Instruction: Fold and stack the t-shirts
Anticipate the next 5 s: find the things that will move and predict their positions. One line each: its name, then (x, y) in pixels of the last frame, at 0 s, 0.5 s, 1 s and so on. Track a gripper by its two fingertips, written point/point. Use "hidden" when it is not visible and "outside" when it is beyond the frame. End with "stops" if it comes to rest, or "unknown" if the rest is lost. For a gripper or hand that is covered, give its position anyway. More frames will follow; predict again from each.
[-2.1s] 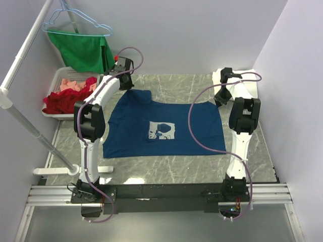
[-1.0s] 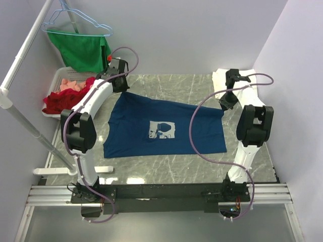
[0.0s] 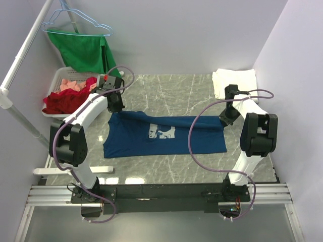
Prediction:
robot's left gripper: (119, 111)/(119, 111) (118, 124)/(119, 124) (118, 121)/(119, 121) (119, 114)/(123, 112) (118, 113)/(121, 111) (118, 114)/(122, 113) (120, 116)/(120, 116) (118, 115)/(118, 115) (124, 128)/(124, 128) (122, 146)/(122, 146) (122, 141)/(127, 140)
robot's right gripper: (224, 127)/(224, 127) (223, 137)/(226, 139) (224, 131)/(227, 133) (219, 124)/(222, 126) (219, 123)/(222, 125) (219, 124)/(222, 126) (219, 124)/(222, 126) (219, 125)/(222, 128) stops

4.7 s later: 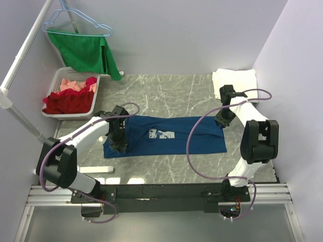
robot's left gripper: (121, 152)/(124, 152) (125, 133)/(130, 132) (127, 130)/(132, 129) (130, 126)/(134, 125) (133, 127)/(133, 127) (135, 126)/(135, 126) (138, 136)/(138, 136) (133, 131)/(138, 131) (130, 126)/(134, 126) (134, 127)/(134, 127) (137, 134)/(137, 134)
robot's right gripper: (219, 126)/(221, 128) (218, 127)/(220, 129) (218, 126)/(220, 127) (218, 126)/(220, 128) (218, 126)/(220, 128) (217, 126)/(219, 128) (215, 126)/(218, 128) (213, 126)/(215, 128) stops

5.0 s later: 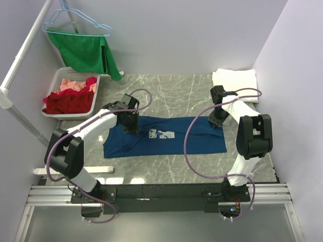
robot's left gripper: (138, 135)/(138, 135) (137, 139)/(137, 139) (125, 127)/(127, 126) (122, 123)/(124, 121) (118, 124)/(120, 123) (118, 124)/(119, 123) (118, 123)/(119, 123) (119, 120)/(119, 120) (119, 119)/(119, 119) (116, 122)/(117, 121) (120, 134)/(122, 133)
robot's right gripper: (213, 127)/(215, 129) (201, 124)/(205, 126) (173, 115)/(179, 115) (142, 119)/(148, 117) (133, 129)/(139, 125) (132, 132)/(138, 128) (140, 135)/(140, 135) (149, 138)/(149, 138) (153, 145)/(155, 144) (155, 137)/(158, 136) (152, 131)/(155, 129)

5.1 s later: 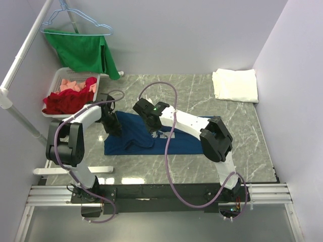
robot's left gripper: (120, 136)/(122, 135) (122, 138)/(123, 138) (123, 138)/(123, 138) (119, 136)/(119, 136) (118, 136)/(122, 135) (129, 137)/(131, 136) (132, 150)/(133, 149) (128, 158)/(130, 158) (135, 129)/(137, 129) (131, 129)/(133, 129) (126, 134)/(128, 134)
robot's right gripper: (152, 131)/(155, 130) (153, 133)/(155, 132) (154, 134)/(156, 133) (154, 135)/(157, 134) (155, 136)/(157, 135) (163, 131)/(166, 131) (174, 128)/(177, 128) (175, 126)/(177, 126) (187, 121)/(190, 122) (195, 124)/(198, 125) (196, 131)/(199, 131)

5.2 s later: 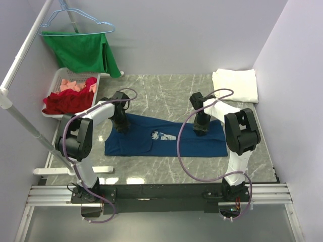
navy blue printed t-shirt: (165, 138) (166, 138) (166, 138) (164, 131) (163, 125) (163, 121) (163, 120) (163, 120) (162, 121) (158, 128) (160, 131)
robot's left gripper: (125, 133)/(126, 133) (126, 124)/(128, 123) (127, 123)/(129, 122) (125, 119)/(127, 118) (128, 104)/(130, 103) (131, 97)/(134, 95) (127, 88)/(130, 86) (121, 100)/(126, 97) (119, 101)/(124, 98) (120, 104)/(125, 101) (131, 111)/(136, 109)
robot's right gripper: (199, 135)/(201, 135) (198, 132)/(200, 133) (199, 129)/(202, 130) (201, 131)/(204, 132) (198, 122)/(200, 123) (198, 120)/(200, 121) (201, 115)/(212, 118) (199, 126)/(210, 128) (195, 136)/(205, 138) (181, 153)/(192, 154) (178, 157)/(189, 158)

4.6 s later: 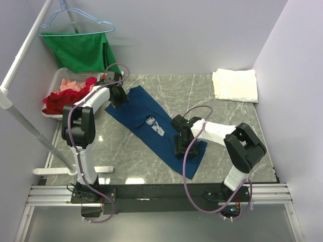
navy blue printed t-shirt: (156, 131) (161, 131) (164, 126) (165, 123) (165, 123) (165, 123) (164, 122) (164, 122) (163, 122) (163, 122) (161, 126)
robot's left gripper: (122, 107)/(128, 104) (132, 111)/(137, 108) (149, 91)/(154, 88) (149, 90)/(156, 86) (140, 95)/(147, 92) (143, 142)/(152, 140) (148, 161)/(156, 159) (148, 169)/(157, 167) (152, 169)/(160, 167) (156, 169)/(158, 169) (142, 172)/(142, 172)
robot's right gripper: (178, 158)/(188, 158) (178, 151)/(189, 151) (181, 141)/(192, 142) (177, 140)/(188, 139) (178, 144)/(189, 143) (187, 154)/(198, 154) (188, 154)/(195, 155) (183, 157)/(189, 158) (181, 158)/(187, 159) (184, 160)/(186, 161) (180, 169)/(180, 169)

